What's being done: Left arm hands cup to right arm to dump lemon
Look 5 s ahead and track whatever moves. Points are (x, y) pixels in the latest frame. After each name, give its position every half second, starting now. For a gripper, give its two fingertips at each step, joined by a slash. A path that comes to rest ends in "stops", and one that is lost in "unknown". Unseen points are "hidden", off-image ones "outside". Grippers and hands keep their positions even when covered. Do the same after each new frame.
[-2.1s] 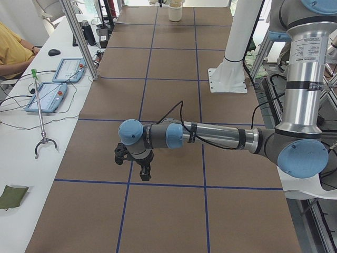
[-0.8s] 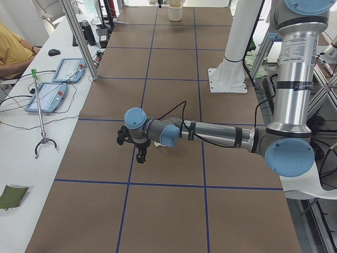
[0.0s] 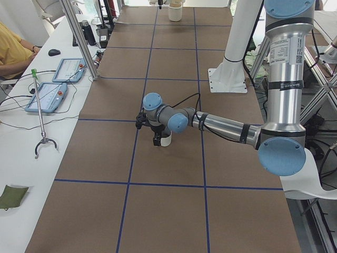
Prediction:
white mug: (164, 139) (164, 139) (161, 134) (157, 129) (154, 121) (151, 92) (149, 72) (149, 63) (149, 59) (151, 57) (153, 56)
robot's left gripper: (159, 145)/(163, 131) (163, 145)/(166, 132) (165, 144)/(167, 137) (164, 139)/(164, 139) (153, 121)/(153, 121) (149, 93)/(149, 92) (155, 70)/(155, 69) (153, 61)/(153, 60) (152, 59)/(152, 59) (155, 57)/(155, 57) (157, 55)/(157, 55)
robot's right gripper: (161, 9)/(163, 5) (161, 9)/(163, 5) (161, 11)/(162, 7) (160, 12)/(160, 8) (157, 11)/(158, 8) (155, 21)/(155, 19) (156, 31)/(154, 30) (159, 47)/(156, 45) (167, 57)/(162, 52) stops

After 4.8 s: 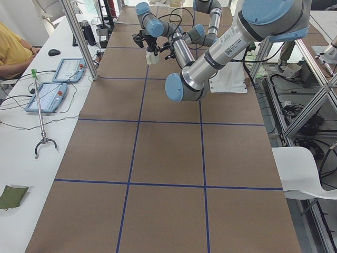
white mug: (153, 56) (154, 55) (156, 54) (157, 54) (158, 53) (159, 53) (161, 53) (162, 53) (161, 50) (159, 47) (157, 44)
robot's left gripper: (157, 56)/(156, 55) (157, 55)/(157, 54) (160, 55)/(160, 54) (161, 54)/(161, 54) (162, 53)/(162, 53) (164, 53)/(163, 53) (165, 53)/(165, 53) (166, 53)/(166, 53) (167, 53)/(165, 51) (163, 47)/(157, 40) (160, 49)/(153, 40)
robot's right gripper: (165, 58)/(160, 51) (164, 58)/(160, 51) (164, 58)/(159, 50) (164, 57)/(159, 50) (163, 57)/(159, 50) (163, 57)/(159, 50) (163, 56)/(159, 50) (163, 57)/(159, 50) (162, 57)/(159, 51) (161, 56)/(158, 50) (157, 51)/(155, 44)

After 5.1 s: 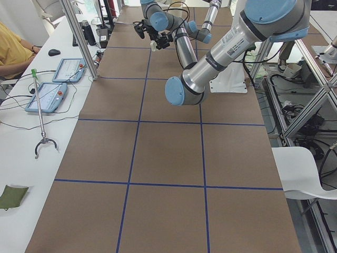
white mug: (156, 44) hidden hidden hidden (170, 3) (172, 3) (174, 2) hidden hidden hidden hidden
robot's right gripper: (157, 48)/(155, 42) (158, 35)/(157, 31) (163, 23)/(163, 21) (168, 14)/(168, 12) (173, 5)/(173, 5) (174, 1)/(175, 5) outside/(176, 5) outside/(175, 4) outside/(174, 3) stops

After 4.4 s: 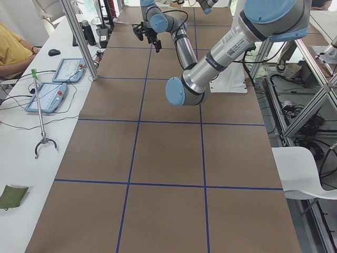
white mug: hidden hidden hidden hidden hidden hidden hidden (144, 41) (146, 45) (149, 51) (152, 55)
robot's left gripper: (158, 53)/(151, 44) (157, 51)/(150, 43) (155, 50)/(148, 41) (155, 50)/(149, 41) (155, 51)/(149, 42) (155, 51)/(149, 43) (153, 52)/(147, 43) (152, 53)/(146, 45) (149, 54)/(143, 46) (147, 50)/(141, 41) (147, 51)/(141, 44)
robot's right gripper: outside/(173, 1) outside/(174, 1) outside/(174, 1) outside/(170, 3) outside/(162, 7) (148, 2)/(152, 11) (141, 16)/(145, 22) (141, 37)/(144, 39) (148, 51)/(149, 48) (150, 57)/(151, 51) (151, 61)/(152, 54)

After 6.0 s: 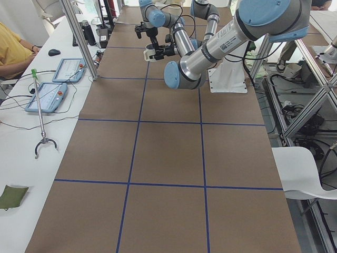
white mug: (151, 53) (151, 54) (152, 54) (152, 54) (152, 54) (151, 53) (151, 51) (150, 49) (150, 50) (149, 60) (150, 78)
robot's left gripper: (158, 54)/(156, 48) (158, 53)/(156, 47) (156, 54)/(154, 48) (156, 53)/(155, 50) (156, 53)/(155, 50) (156, 52)/(155, 51) (156, 51)/(156, 51) (155, 49)/(154, 49) (149, 44)/(149, 43) (150, 54)/(149, 53) (151, 80)/(151, 79)
robot's right gripper: (150, 56)/(152, 51) (151, 57)/(152, 51) (151, 57)/(153, 51) (151, 57)/(153, 51) (151, 57)/(153, 51) (151, 57)/(153, 51) (152, 57)/(153, 50) (155, 60)/(156, 53) (158, 62)/(159, 55) (153, 58)/(154, 51) (149, 49)/(149, 44)

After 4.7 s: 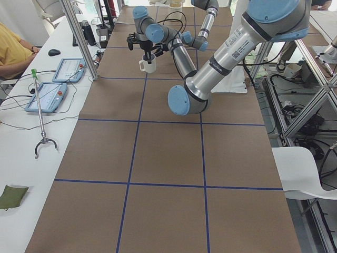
white mug: (149, 64) (150, 87) (151, 111) (153, 130) (155, 139) stops
robot's left gripper: (150, 64)/(150, 63) (150, 90)/(151, 90) (148, 117)/(148, 116) (153, 132)/(153, 131) (154, 140)/(155, 136) (143, 142)/(147, 128) (134, 145)/(139, 130) (131, 147)/(137, 131) (132, 148)/(137, 132) (132, 157)/(138, 140) (139, 165)/(143, 148)
robot's right gripper: (151, 55)/(151, 49) (149, 42)/(149, 37) (148, 22)/(147, 17) (149, 6)/(148, 2) (150, 4)/outside (154, 3)/outside (160, 0)/outside (165, 2)/outside (169, 3)/outside (167, 2)/outside (164, 0)/outside

